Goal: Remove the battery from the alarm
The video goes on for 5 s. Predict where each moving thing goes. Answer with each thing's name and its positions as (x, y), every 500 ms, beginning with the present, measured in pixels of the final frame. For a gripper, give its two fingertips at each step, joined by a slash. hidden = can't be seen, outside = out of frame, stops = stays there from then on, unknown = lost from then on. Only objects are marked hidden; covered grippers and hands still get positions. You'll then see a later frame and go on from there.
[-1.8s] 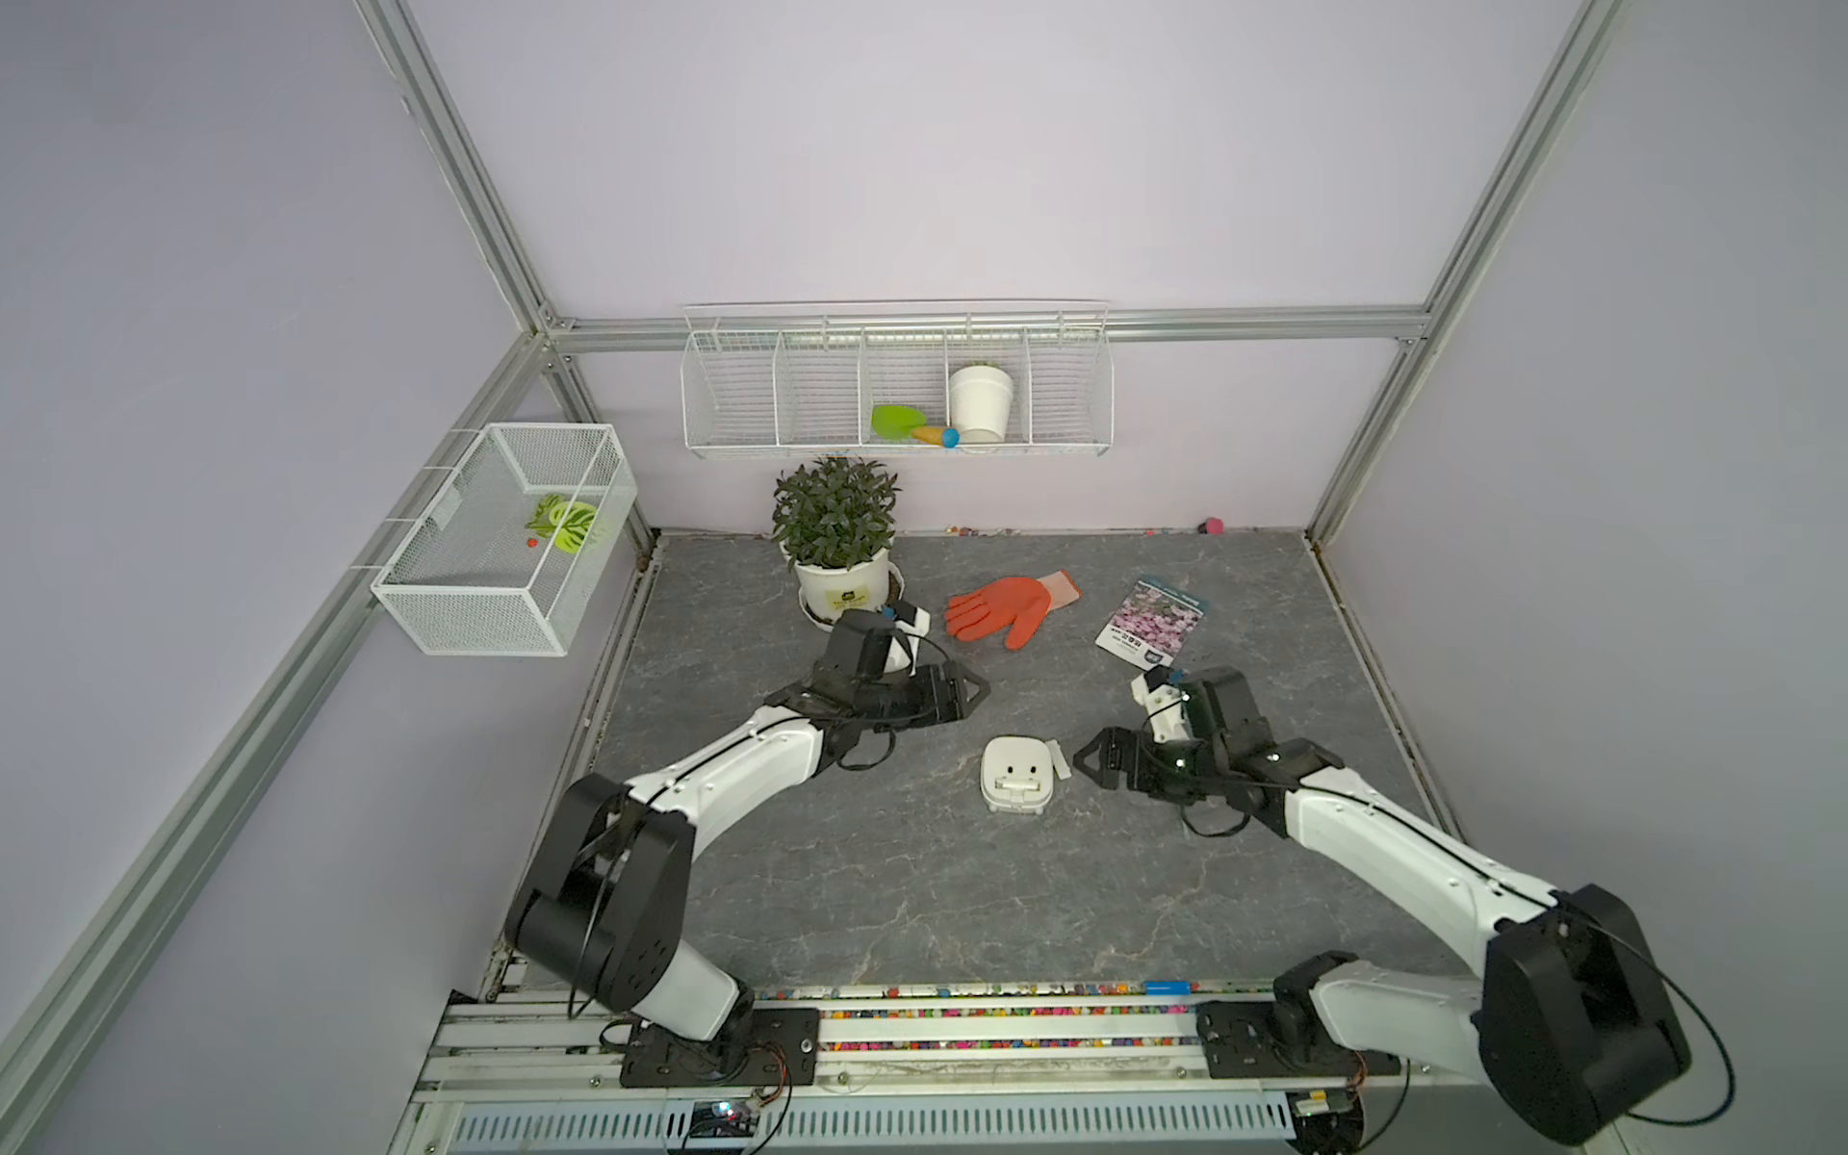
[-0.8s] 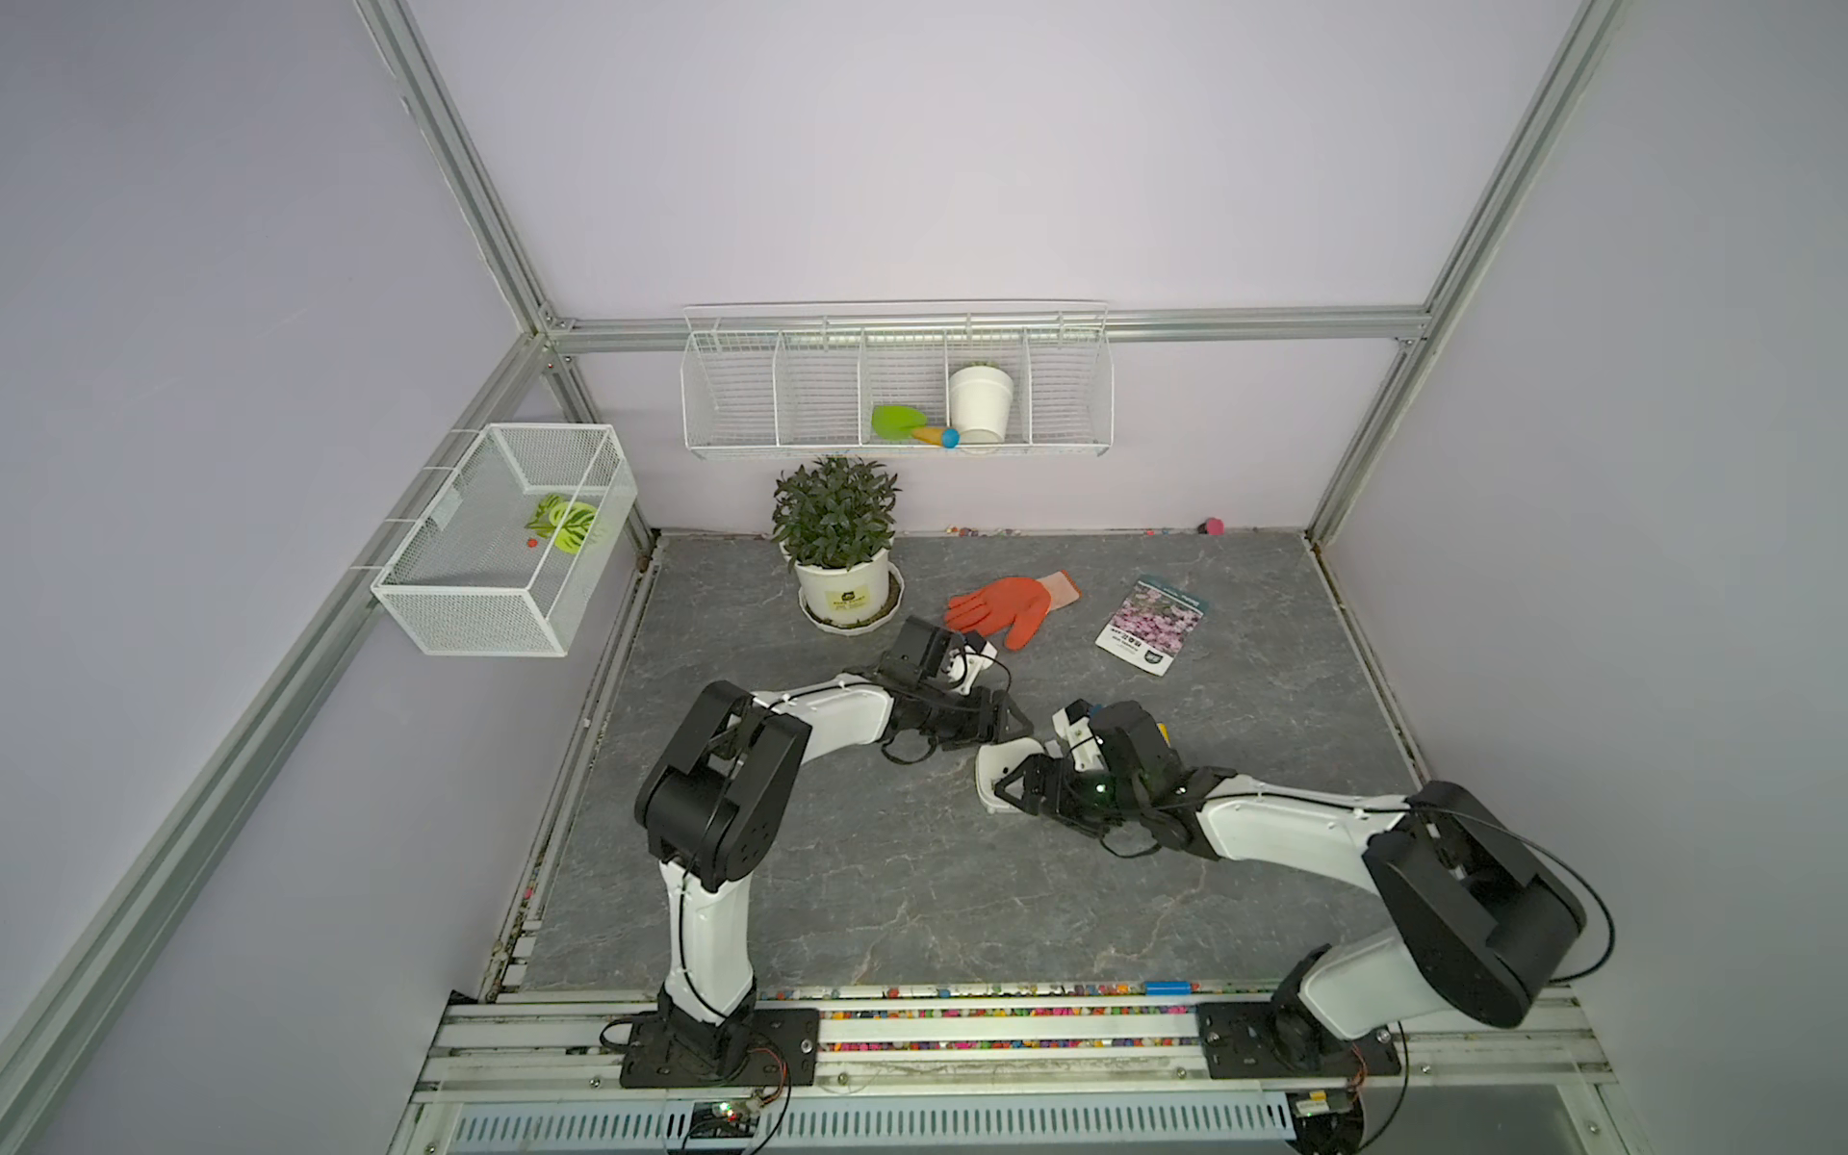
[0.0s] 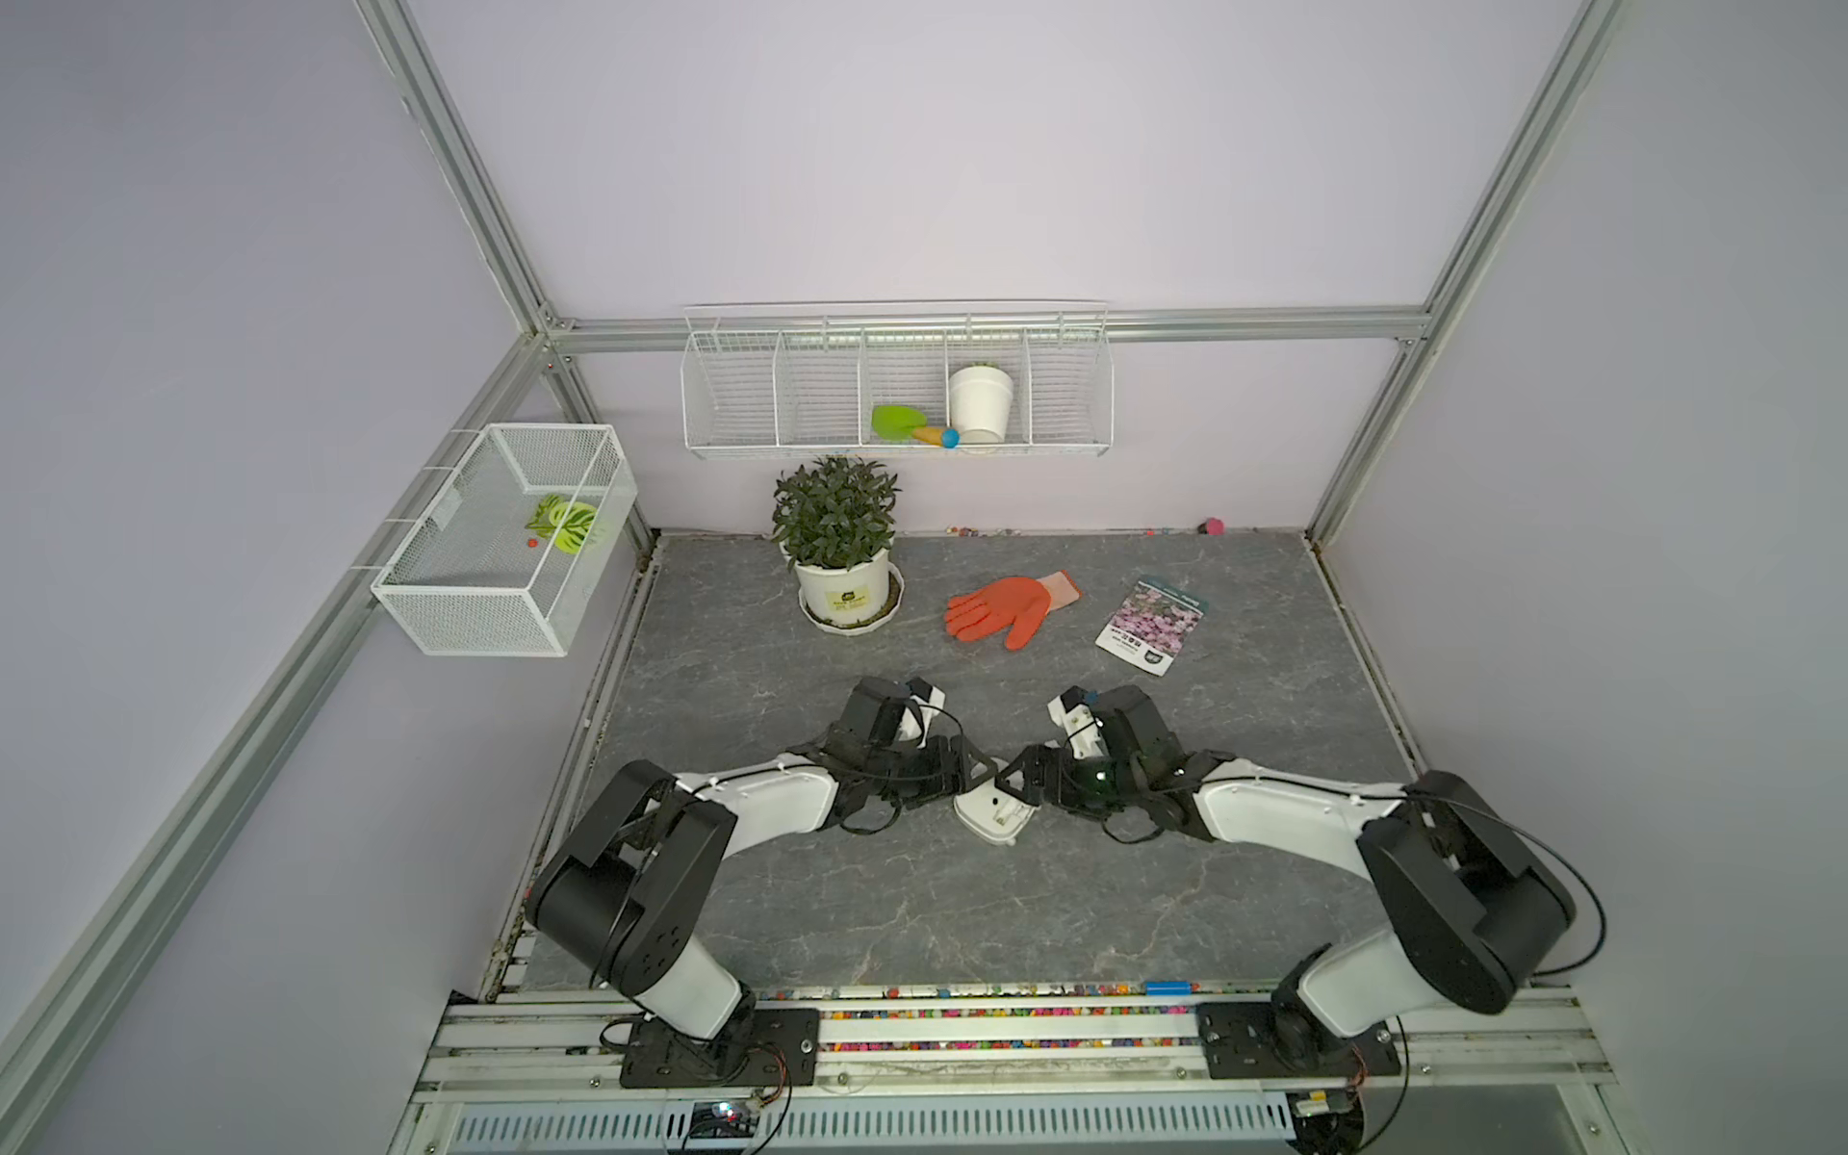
small white battery cover: hidden hidden hidden (1057, 759) (1057, 759) (1057, 759) (1057, 759) (1089, 693) stops
left gripper: (979, 788)/(996, 765) (979, 795)/(994, 774) (966, 788)/(979, 762) (947, 774)/(958, 745) (938, 768)/(948, 739) (938, 768)/(947, 739) (938, 768)/(947, 739) (999, 780)/(1013, 748) (1055, 767)/(1077, 733) (1079, 752)/(1103, 722) (1078, 743)/(1098, 716)
right gripper: (1013, 800)/(996, 777) (1007, 811)/(988, 790) (1037, 796)/(1019, 772) (1053, 778)/(1033, 749) (1046, 776)/(1024, 744) (1042, 777)/(1019, 748) (1037, 777)/(1019, 757) (1086, 702)/(1080, 690) stops

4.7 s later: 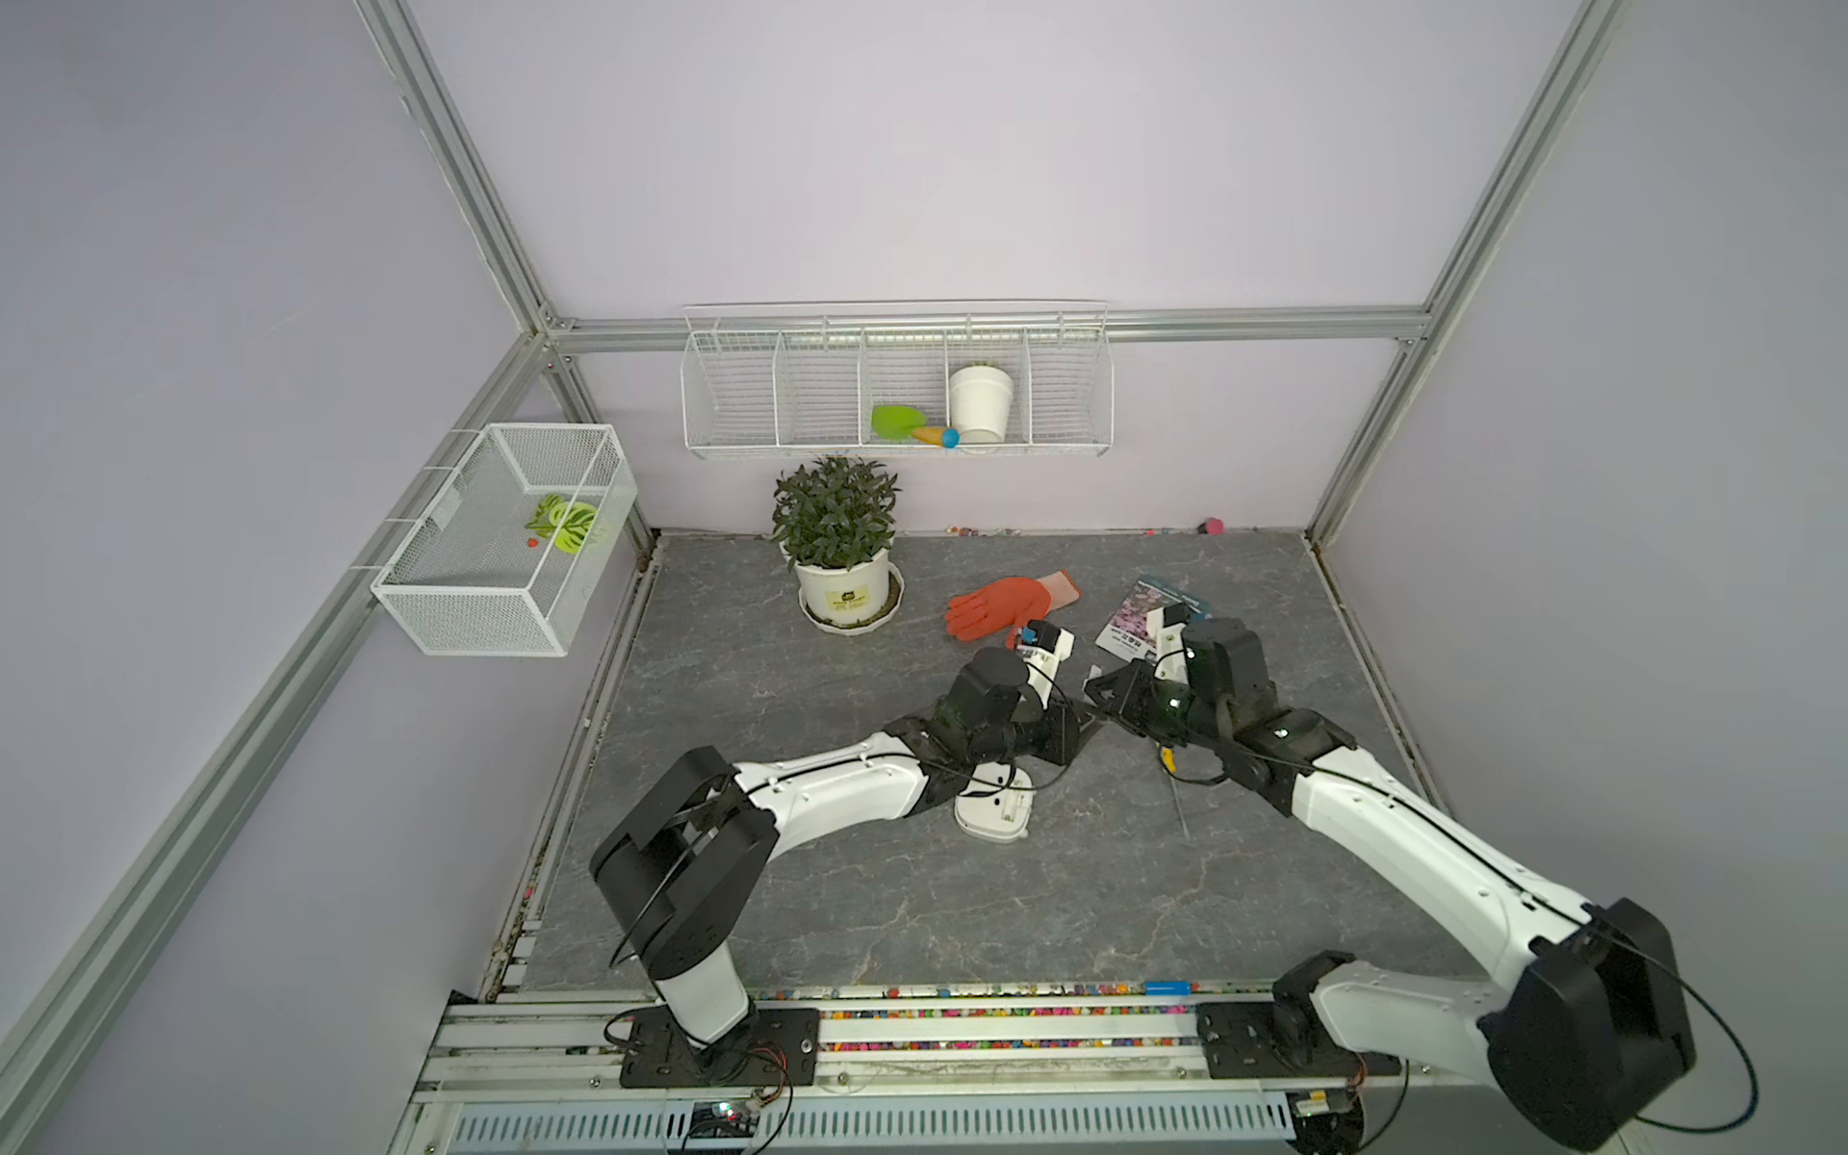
small white battery cover: (1094, 690) (1091, 693) hidden hidden hidden hidden hidden (1071, 736) (1063, 742) (1053, 749) (1041, 729)
left gripper: (1080, 745)/(1103, 719) (1077, 742)/(1094, 713) (1070, 755)/(1069, 724) (1060, 774)/(1035, 732) (1059, 782)/(1030, 736) (1064, 776)/(1040, 729) (1038, 761)/(1011, 720) (1003, 745)/(972, 709) (1015, 751)/(994, 727) (1038, 763)/(1032, 752) (1036, 749)/(1035, 740)
right gripper: (1091, 696)/(1086, 684) (1089, 693)/(1083, 681) (1096, 697)/(1090, 687) (1096, 703)/(1091, 696) (1092, 718)/(1089, 710) (1091, 722)/(1089, 713) (1088, 720)/(1085, 711) (1084, 717)/(1081, 708) (1072, 723)/(1070, 713) (1059, 732)/(1057, 720) (1086, 694)/(1085, 678)

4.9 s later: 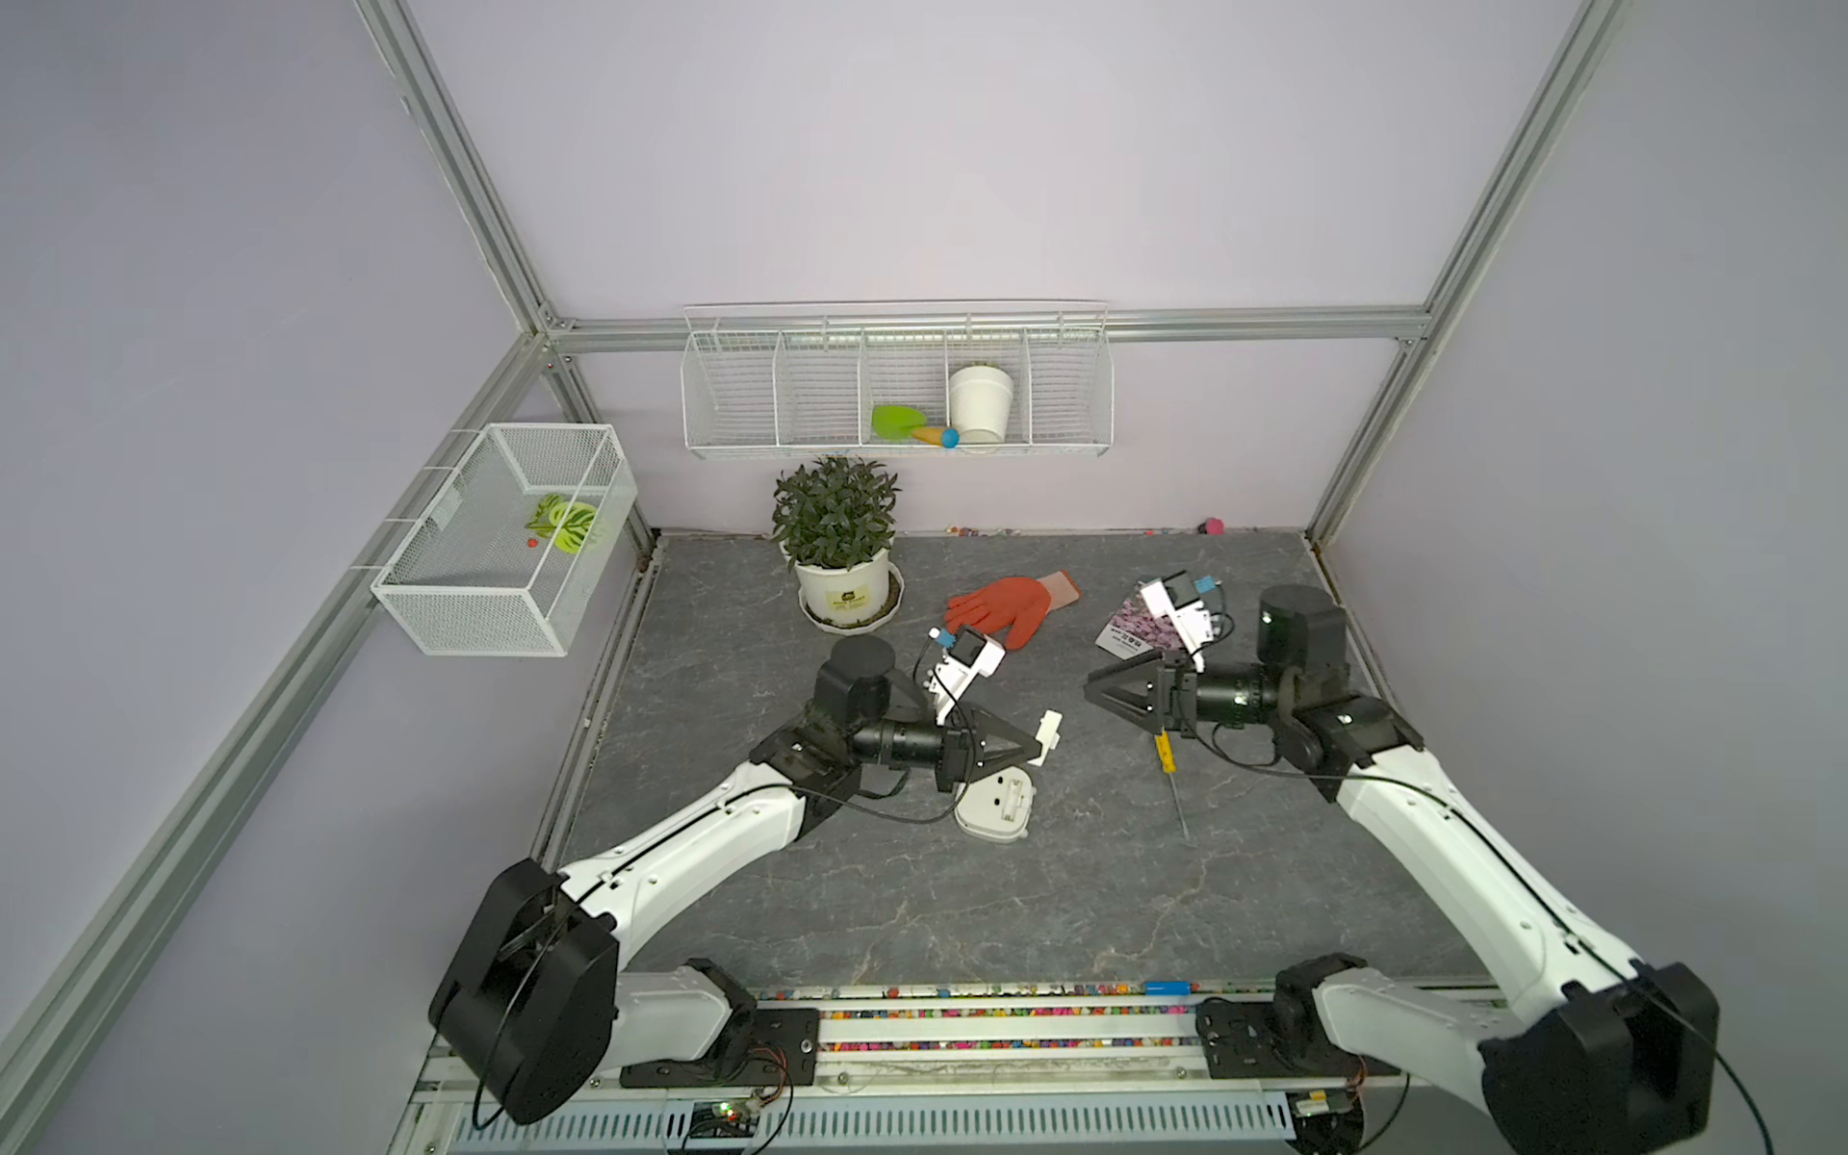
small white battery cover: (1045, 736) (1022, 702) (1031, 699) (1031, 700) (1028, 705) (1051, 722) (1048, 762) (1050, 780) (1051, 797) stops
left gripper: (1039, 757)/(1039, 748) (1022, 719)/(1019, 710) (1031, 716)/(1028, 707) (1031, 718)/(1028, 709) (1031, 725)/(1028, 710) (950, 728)/(976, 693) (970, 780)/(985, 762) (989, 787)/(1005, 771) (1008, 794)/(1025, 780) stops
right gripper: (1089, 693)/(1089, 676) (1074, 699)/(1068, 687) (1051, 707)/(1045, 693) (1048, 707)/(1042, 695) (1045, 707)/(1039, 696) (1063, 722)/(1060, 713) (1060, 762)/(1057, 754) (1063, 780)/(1058, 771) (1066, 797)/(1060, 788) stops

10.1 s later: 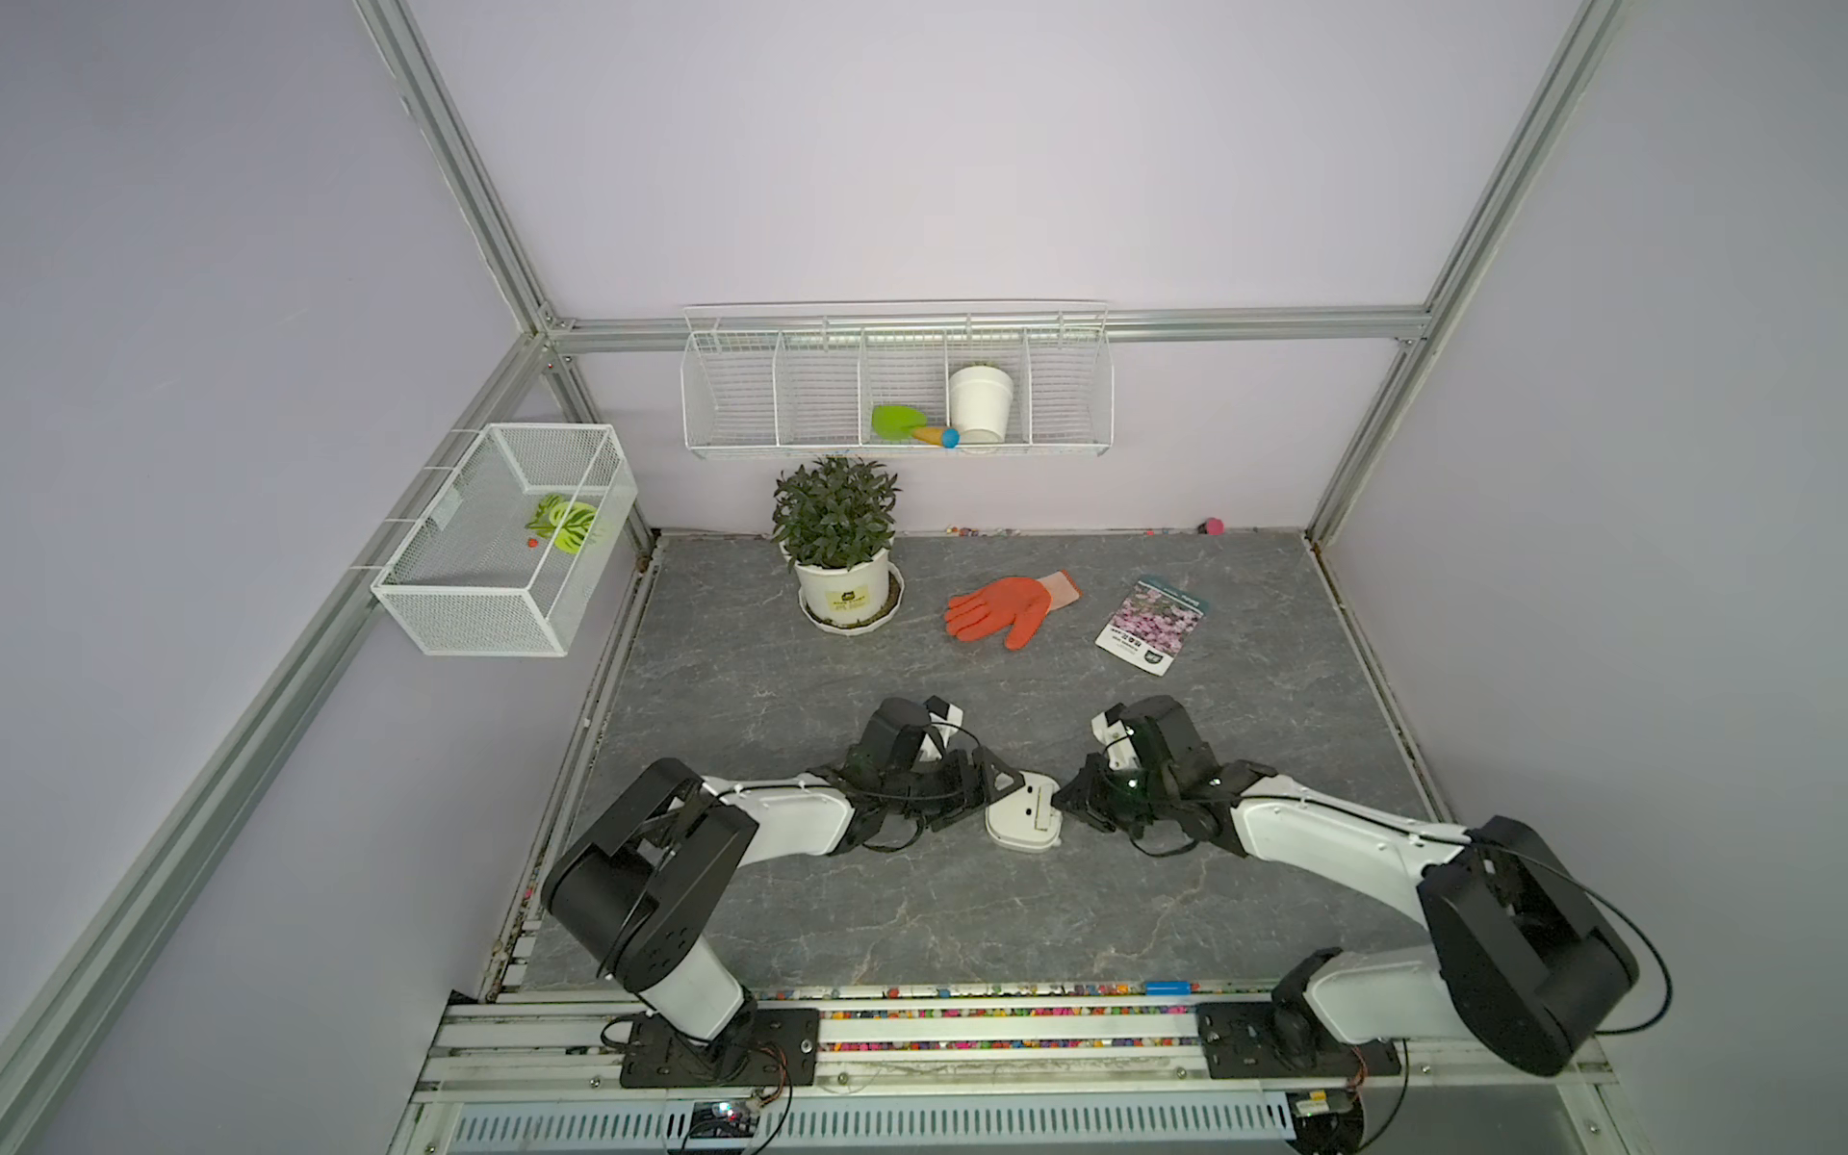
left gripper: (1008, 794)/(1025, 780) (1008, 794)/(1025, 780) (1007, 794)/(1025, 780) (1005, 794)/(1022, 780) (1005, 794)/(1022, 780) (1008, 794)/(1025, 780) (1008, 794)/(1025, 780) (994, 792)/(1015, 772) (981, 798)/(1004, 775) stops
right gripper: (1054, 806)/(1051, 797) (1054, 806)/(1048, 797) (1051, 806)/(1045, 800) (1049, 809)/(1042, 800) (1051, 814)/(1040, 800) (1062, 812)/(1050, 797) (1063, 817)/(1048, 802) (1078, 821)/(1042, 785) (1094, 850)/(1031, 818) (1090, 859)/(1030, 843) (1083, 852)/(1028, 841)

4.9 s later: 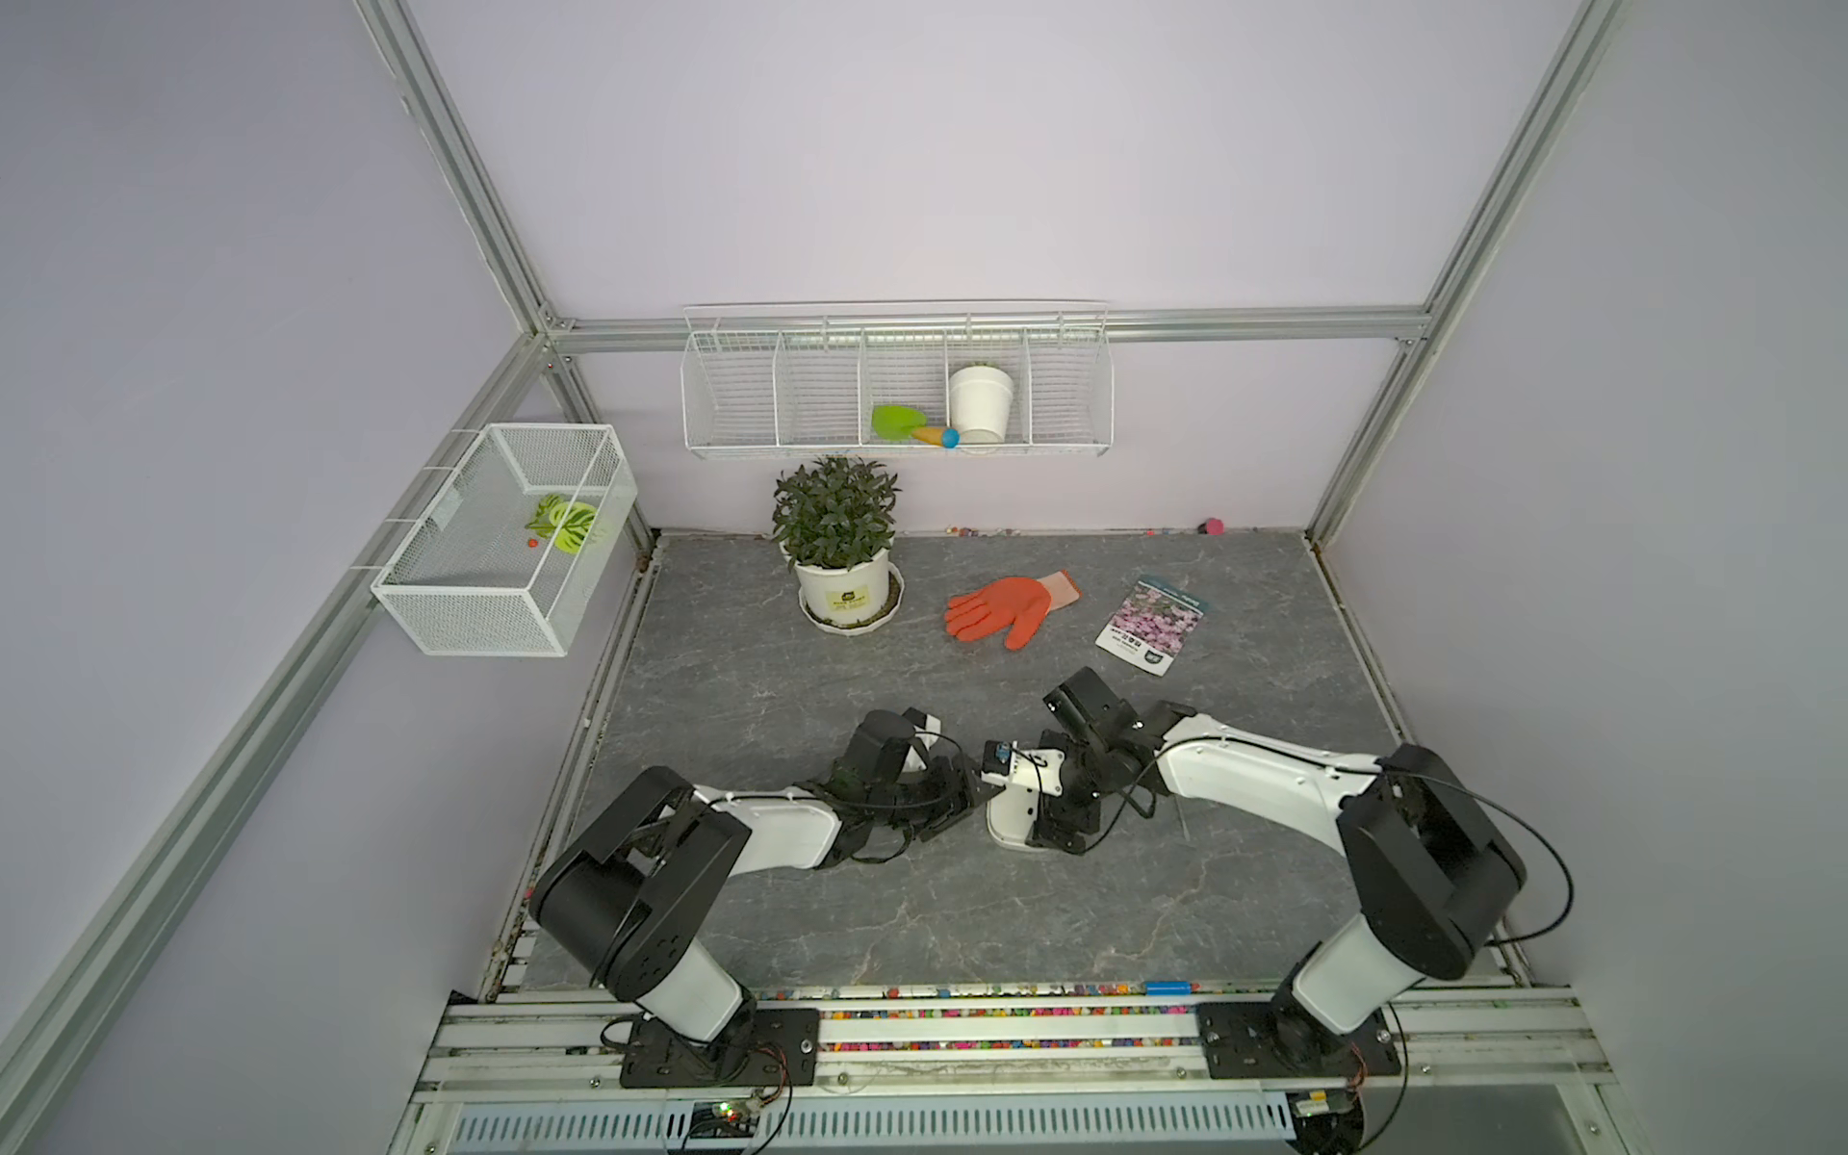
white square alarm clock: (1025, 811) (1025, 811) (1016, 792) (1005, 763) (978, 726) (1002, 757) stops
left gripper: (973, 808)/(993, 785) (968, 807)/(988, 782) (969, 804)/(987, 776) (985, 788)/(1006, 763) (986, 759)/(994, 726) (1045, 783)/(1022, 749) (1025, 791)/(1008, 754) (818, 707)/(847, 682) (699, 743)/(777, 697) (643, 752)/(746, 698) (653, 739)/(754, 690)
right gripper: (1083, 852)/(1028, 840) (1083, 854)/(1030, 842) (1079, 841)/(1021, 822) (1083, 829)/(1026, 799) (1126, 809)/(1076, 752) (1169, 770)/(1144, 701) (1202, 755)/(1193, 690) (1217, 766)/(1232, 720) (1201, 735)/(1216, 691) stops

